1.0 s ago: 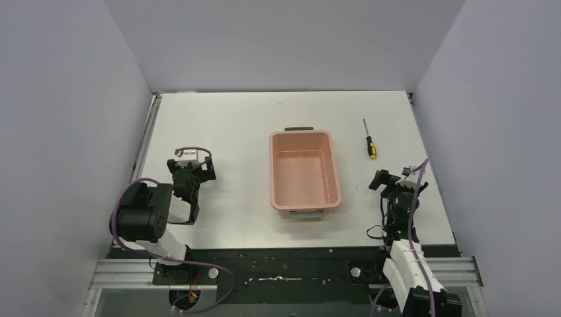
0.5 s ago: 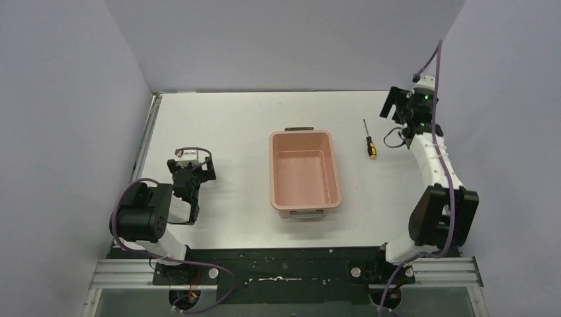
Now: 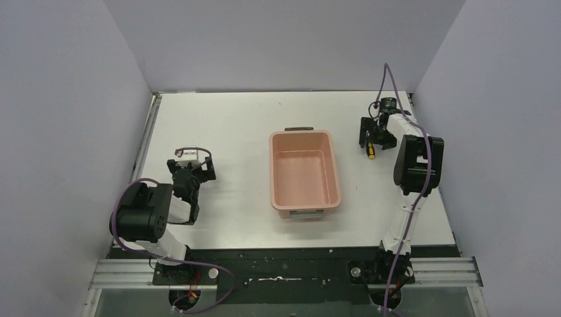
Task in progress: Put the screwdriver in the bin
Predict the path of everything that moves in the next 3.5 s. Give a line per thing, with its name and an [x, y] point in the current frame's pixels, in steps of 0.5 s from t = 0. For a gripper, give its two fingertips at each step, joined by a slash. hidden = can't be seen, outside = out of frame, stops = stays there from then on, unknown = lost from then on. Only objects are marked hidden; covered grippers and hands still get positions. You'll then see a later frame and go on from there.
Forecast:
yellow and black screwdriver: [369, 139] [368, 130] [366, 100] [291, 127] [299, 183] stops
right gripper: [362, 145]/[386, 147] [366, 138]/[373, 138] [362, 107]/[369, 109] [289, 139]/[298, 139] [296, 189]/[305, 188] [292, 189]/[316, 188] [296, 147]/[334, 146] [348, 161]/[391, 160]

